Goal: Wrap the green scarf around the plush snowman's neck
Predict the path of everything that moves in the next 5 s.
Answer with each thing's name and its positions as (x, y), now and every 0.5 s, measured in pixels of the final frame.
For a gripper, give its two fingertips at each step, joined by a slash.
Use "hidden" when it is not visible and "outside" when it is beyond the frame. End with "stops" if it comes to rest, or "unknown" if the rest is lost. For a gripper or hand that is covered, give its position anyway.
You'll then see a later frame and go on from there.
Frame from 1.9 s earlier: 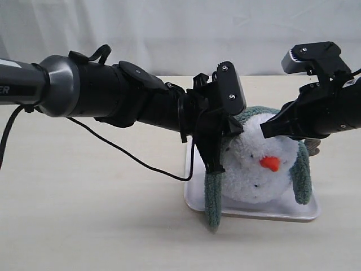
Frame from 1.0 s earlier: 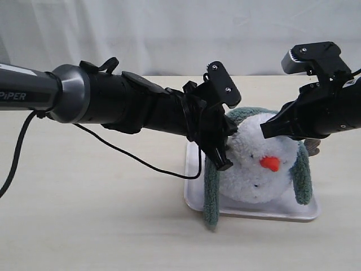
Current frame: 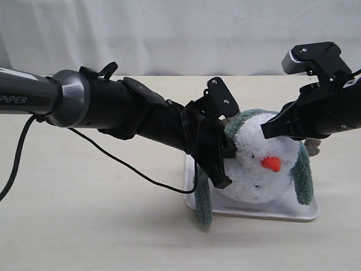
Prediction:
green scarf: (252, 158) (252, 158) (252, 158) (252, 158) (252, 158) (252, 161) (253, 165) (252, 170) (253, 174) (255, 175) (257, 176)
white plush snowman: (257, 159) (257, 159) (257, 159) (257, 159) (257, 159) (257, 159) (258, 159) (258, 165) (260, 168) stops
white tray: (250, 180) (250, 180) (250, 180) (250, 180) (250, 180) (250, 180) (250, 180) (250, 179) (252, 184) (253, 187) (254, 189)
robot's left gripper: (240, 153)/(240, 153) (239, 157)/(239, 157) (231, 100)/(231, 100) (159, 61)/(159, 61) (194, 83)/(194, 83) (228, 111)/(231, 117) (252, 122)/(252, 123) (257, 139)/(257, 139) (252, 125)/(254, 136) (224, 91)/(232, 113) (208, 104)/(215, 119)
robot's right gripper: (268, 128)/(271, 127) (268, 128)/(271, 127) (268, 127)/(271, 126) (268, 127)/(270, 126) (268, 127)/(270, 126) (266, 128)/(271, 126) (265, 128)/(272, 126) (264, 130)/(271, 128) (271, 120)/(278, 118) (280, 127)/(309, 120) (301, 157)/(325, 150)

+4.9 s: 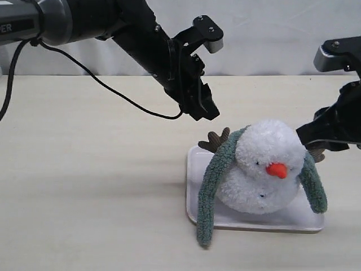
green scarf: (257, 176) (257, 176) (258, 175) (261, 174) (265, 172) stops
white plush snowman: (262, 167) (262, 167) (263, 166) (265, 164) (267, 161) stops
robot's left gripper: (209, 101)/(217, 118) (194, 125)/(201, 139) (185, 154)/(194, 165) (206, 170)/(212, 185) (233, 172)/(241, 187) (233, 167)/(242, 182) (232, 165)/(241, 180) (230, 166)/(239, 182) stops
robot's right gripper: (300, 142)/(322, 136) (298, 177)/(324, 168) (297, 176)/(320, 167) (303, 172)/(313, 169) (311, 162)/(313, 161) (294, 146)/(317, 138) (289, 149)/(312, 140) (308, 194)/(337, 184) (313, 182)/(321, 180) (298, 192)/(328, 183) (294, 194)/(323, 186)

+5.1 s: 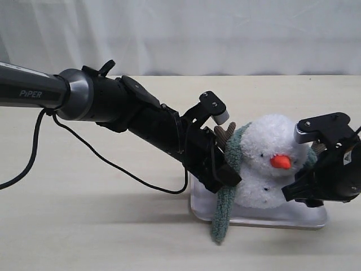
green scarf: (264, 172) (264, 172) (272, 171) (270, 178) (262, 181) (262, 183) (270, 187) (274, 186) (271, 186) (269, 185) (268, 184)
robot's left gripper: (231, 168)/(240, 184) (232, 169)/(240, 184) (235, 160)/(245, 174) (236, 158)/(247, 171) (236, 158)/(247, 171) (239, 176)/(248, 190) (247, 191)/(257, 202) (261, 208)/(269, 219) (256, 214)/(266, 231) (258, 217)/(269, 235) (262, 220)/(271, 239)
robot's right gripper: (293, 196)/(322, 188) (307, 191)/(309, 190) (328, 190)/(331, 189) (315, 224)/(317, 223) (291, 234)/(293, 234) (285, 230)/(288, 229) (284, 229)/(286, 228) (278, 228)/(280, 227) (267, 231)/(290, 223) (260, 235)/(285, 224) (247, 235)/(273, 221)

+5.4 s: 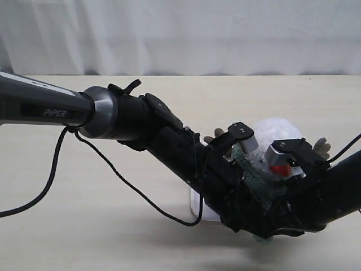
green scarf: (267, 183) (274, 183) (280, 183) stops
robot's left gripper: (263, 216)/(273, 235) (225, 207)/(233, 225) (226, 193)/(235, 210) (230, 187)/(239, 205) (230, 188)/(239, 205) (229, 189)/(238, 207) (220, 185)/(228, 201) (219, 167)/(219, 167) (189, 92)/(189, 92) (129, 40)/(129, 40) outside
robot's right gripper: (257, 230)/(260, 229) (272, 226)/(274, 225) (292, 233)/(294, 233) (286, 239)/(288, 238) (272, 241)/(302, 230) (281, 230)/(316, 218) (309, 195)/(326, 190) (333, 153)/(336, 152) outside outside outside

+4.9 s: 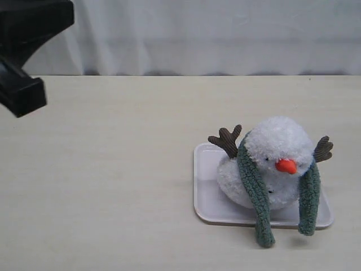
robot's left gripper: (67, 9)/(67, 9) outside outside outside outside outside outside outside outside outside outside

